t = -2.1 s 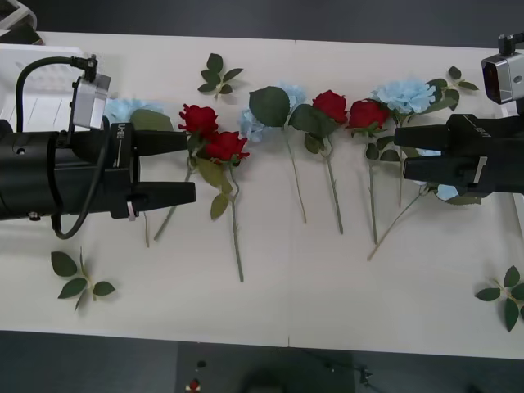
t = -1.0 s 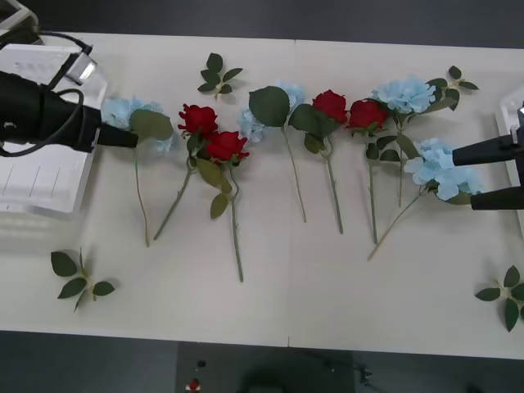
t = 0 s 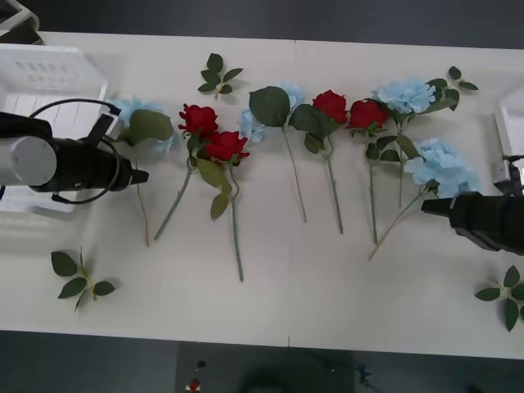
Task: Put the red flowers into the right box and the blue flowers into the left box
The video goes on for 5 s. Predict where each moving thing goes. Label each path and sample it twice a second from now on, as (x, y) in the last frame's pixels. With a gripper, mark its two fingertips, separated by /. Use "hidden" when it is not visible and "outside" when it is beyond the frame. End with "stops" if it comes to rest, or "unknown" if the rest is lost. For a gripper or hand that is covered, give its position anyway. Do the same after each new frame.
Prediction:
blue hydrangea: (139, 138) (139, 138) (139, 105) (59, 59) (10, 73) (31, 109) (39, 123) stops
blue hydrangea: (435, 182) (435, 182) (433, 181) (427, 179) (424, 170) (433, 151) (418, 140) (382, 145) (320, 151) (283, 140) (277, 134)
robot's left gripper: (146, 175)/(114, 160) (153, 180)/(141, 173) (154, 151)/(154, 151) (15, 94)/(15, 94) outside (34, 116)/outside (183, 172)/(149, 152) (156, 188)/(138, 161) (212, 235)/(216, 214) (279, 236)/(287, 212) (315, 217)/(314, 202)
robot's right gripper: (426, 207)/(457, 229) (408, 198)/(440, 219) (399, 186)/(433, 205) (403, 188)/(412, 194) (406, 191)/(406, 191) (424, 172)/(424, 172) (390, 161)/(390, 161) (362, 181)/(363, 181) (292, 189)/(292, 188) (270, 163)/(270, 163) (266, 160)/(266, 160)

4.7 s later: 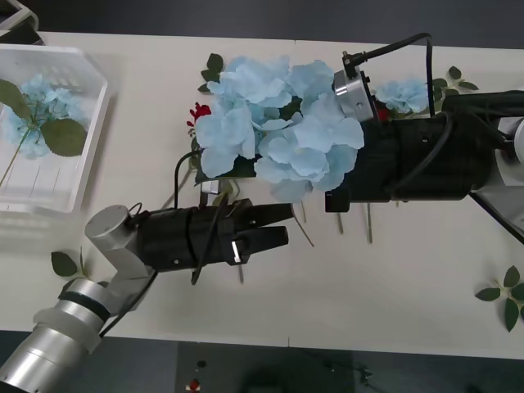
blue hydrangea: (278, 134) (276, 133) (241, 114) (139, 71) (39, 32) (8, 5) hidden (34, 120) (45, 135) stops
robot's left gripper: (287, 233)/(294, 211) (319, 205)/(317, 197) (308, 189)/(308, 188) (209, 189)/(209, 189) (79, 96)/(79, 96) outside outside outside (76, 134)/(45, 118) (172, 150)/(146, 132) (195, 184)/(171, 162)
robot's right gripper: (269, 161)/(269, 160) (266, 160)/(266, 160) (266, 160)/(267, 155) (262, 184)/(270, 139) (304, 172)/(320, 157) (346, 137)/(373, 157) (381, 124)/(415, 141) (391, 128)/(429, 140) (369, 133)/(406, 145) (394, 134)/(412, 139) (396, 136)/(396, 136)

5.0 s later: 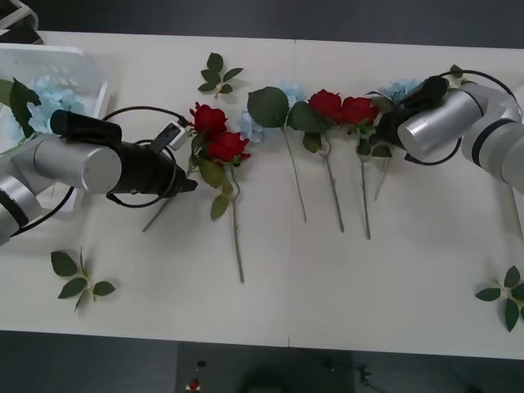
blue hydrangea: (403, 113) (398, 97) (377, 88) (339, 85) (303, 97) (274, 104) (261, 96) (259, 94) (259, 94) (260, 94) (172, 66)
robot's left gripper: (195, 184)/(171, 162) (189, 175)/(164, 153) (205, 186)/(179, 165) (200, 182)/(183, 171) (168, 174)/(136, 154) (157, 206)/(150, 179) (240, 239)/(238, 212) (289, 228)/(280, 204) (312, 199)/(308, 192) (311, 196)/(311, 195) (254, 173)/(253, 173)
robot's right gripper: (396, 136)/(396, 136) (389, 122)/(389, 122) (370, 123)/(370, 124) (343, 125)/(343, 124) (304, 143)/(304, 143) (267, 148)/(267, 148) (255, 144)/(255, 144) (253, 143)/(253, 143) (253, 143)/(253, 143) (252, 145)/(254, 138) (250, 151)/(257, 128)

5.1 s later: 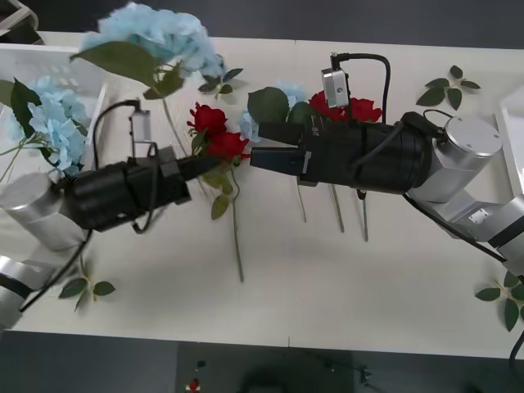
blue hydrangea: (154, 61) (51, 8) hidden hidden hidden (6, 97) stops
red rose: (363, 141) (363, 141) (363, 141) (363, 141) (362, 140) (362, 140) hidden hidden hidden hidden (521, 123)
red rose: (197, 147) (197, 147) (197, 147) (197, 147) (197, 147) (197, 147) (197, 147) (197, 147) (196, 147) (196, 147) (180, 150)
robot's left gripper: (223, 159)/(223, 159) (97, 93)/(97, 93) outside outside (19, 113)/outside (155, 149)/(115, 131) (202, 191)/(166, 169) (207, 194)/(171, 173) (211, 185)/(177, 171) (183, 178)/(169, 175) (177, 178)/(177, 178)
robot's right gripper: (250, 151)/(257, 128) (299, 155)/(315, 141) (338, 131)/(363, 154) (355, 120)/(387, 137) (344, 131)/(378, 144) (357, 137)/(362, 139) (393, 119)/(393, 119) outside outside outside (496, 97)/outside

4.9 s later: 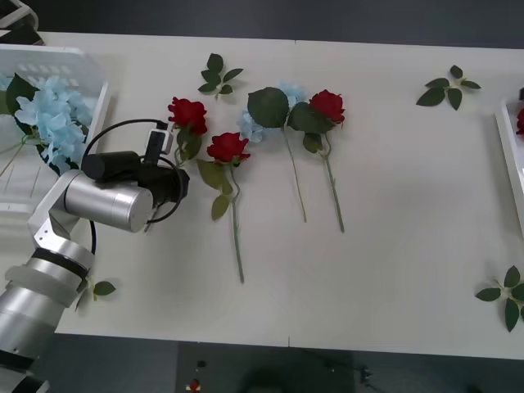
red rose: (182, 143) (171, 178) (166, 192) (166, 192) (165, 192) (166, 193) (156, 159) (184, 80) (210, 111) (235, 118) (262, 46)
red rose: (324, 134) (324, 134) (324, 134) (326, 134) (360, 114) (470, 64) hidden hidden hidden hidden hidden
robot's left gripper: (176, 177)/(176, 177) (162, 222)/(162, 222) (169, 225)/(140, 218) (175, 191)/(135, 182) (179, 198)/(149, 191) (168, 194)/(167, 194) (163, 168)/(162, 167) (192, 102)/(192, 101) (224, 135)/(223, 135) (251, 136)/(251, 135) (280, 45)/(280, 45)
robot's right gripper: outside (384, 122)/(418, 130) (317, 137)/(350, 140) (310, 133)/(337, 136) (329, 134)/(329, 134) (467, 73)/(467, 73) outside outside (501, 93)/outside (453, 100)/(460, 92) (393, 148)/(383, 135)

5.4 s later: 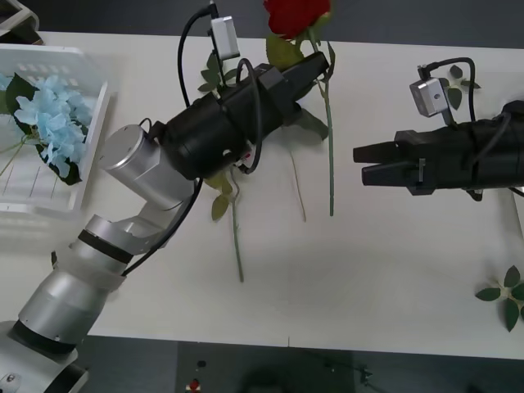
red rose: (308, 49) (329, 58) (341, 57) (360, 57) (378, 57) hidden hidden hidden hidden hidden hidden
robot's left gripper: (325, 56)/(325, 56) (352, 76)/(352, 76) (358, 74)/(358, 74) (357, 75)/(344, 73) (270, 132)/(258, 123) (201, 185)/(191, 167) (233, 143)/(207, 145) (257, 168)/(225, 165) (252, 180)/(220, 180) (240, 187)/(216, 187) (231, 178)/(225, 178)
robot's right gripper: (361, 173)/(352, 155) (324, 184)/(319, 164) (311, 178)/(310, 169) (311, 173)/(310, 172) (347, 152)/(346, 152) (522, 111)/outside outside outside outside (473, 127)/(508, 134) (392, 128)/(414, 118)

